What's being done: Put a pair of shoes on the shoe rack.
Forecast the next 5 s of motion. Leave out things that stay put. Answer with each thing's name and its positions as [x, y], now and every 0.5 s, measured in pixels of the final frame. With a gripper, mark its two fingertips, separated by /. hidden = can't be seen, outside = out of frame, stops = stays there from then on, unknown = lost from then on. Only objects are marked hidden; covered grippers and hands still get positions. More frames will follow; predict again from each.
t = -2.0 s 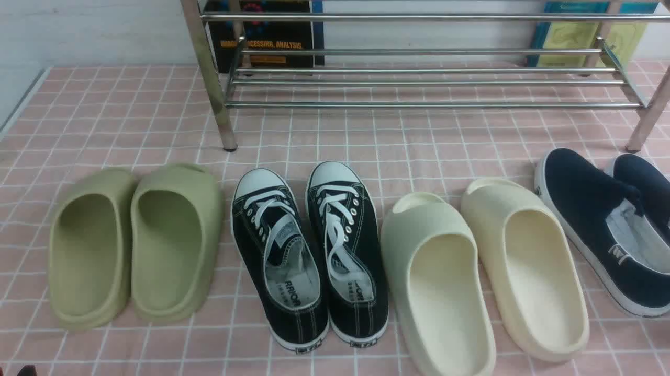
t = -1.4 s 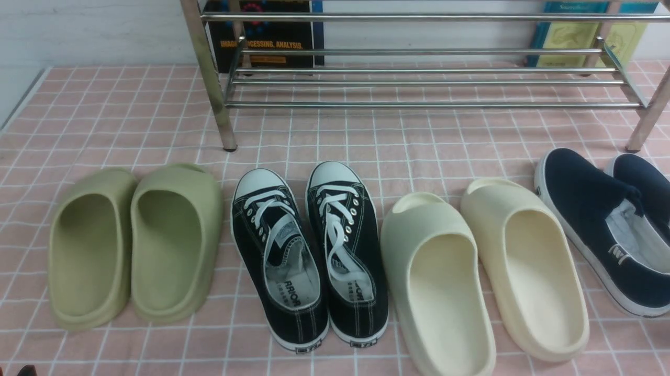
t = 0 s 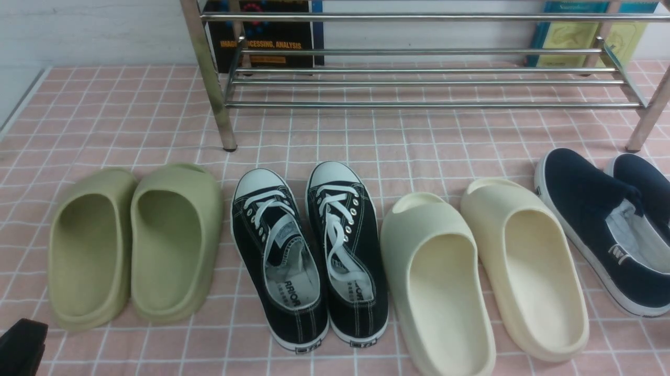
black canvas sneaker: [278, 258] [278, 258] [278, 258] [278, 258] [278, 236] [278, 181] [278, 126] [278, 115] [284, 124] [307, 99] [305, 88]
black robot gripper: [23, 320]/[46, 325] outside outside [151, 307]/[206, 318] [236, 251]/[270, 259] [230, 196]/[257, 201] [224, 140]/[244, 143] [224, 120]/[241, 122] [236, 119]/[252, 122] [275, 102]/[290, 106] [275, 89]/[290, 92]

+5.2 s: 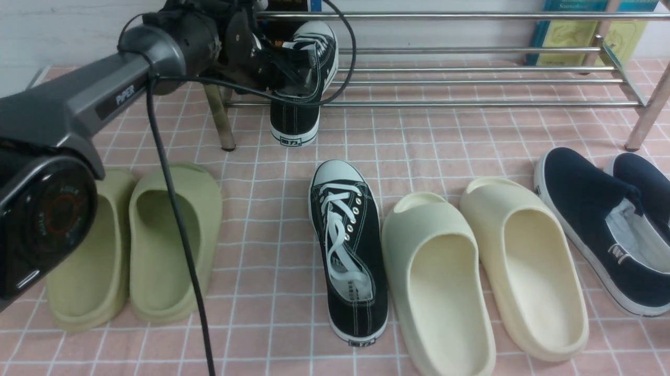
black canvas sneaker: [349, 253] [349, 253] [349, 253] [352, 226] [360, 116] [360, 117] [367, 133] [364, 108] [365, 94] [367, 81] [367, 89]
black robot gripper: [275, 84]/[290, 87] [213, 156]/[260, 155] [274, 220]/[305, 221] [321, 244]/[339, 246] [316, 135]/[331, 138] [326, 139]/[337, 143] [327, 135]/[340, 141] [333, 118]/[345, 123] [334, 97]/[349, 100] [335, 74]/[352, 77] [331, 88]/[360, 82]

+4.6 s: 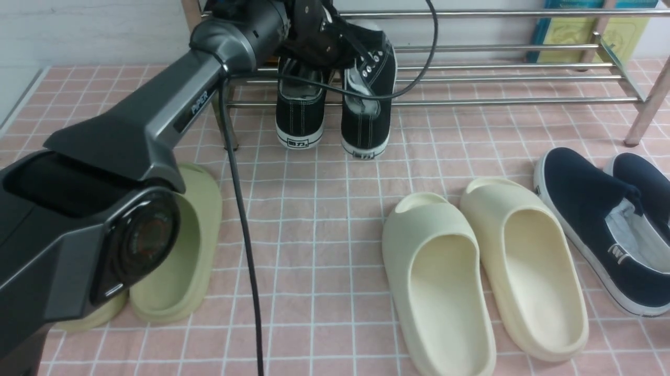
black canvas sneaker: [367, 90] [367, 89] [367, 88] [369, 83] [371, 74] [370, 78] stops
black robot gripper: [331, 73]/[358, 73] [331, 91]/[360, 85] [338, 116]/[362, 110] [355, 135]/[365, 136] [362, 118]/[373, 119] outside outside outside outside outside outside

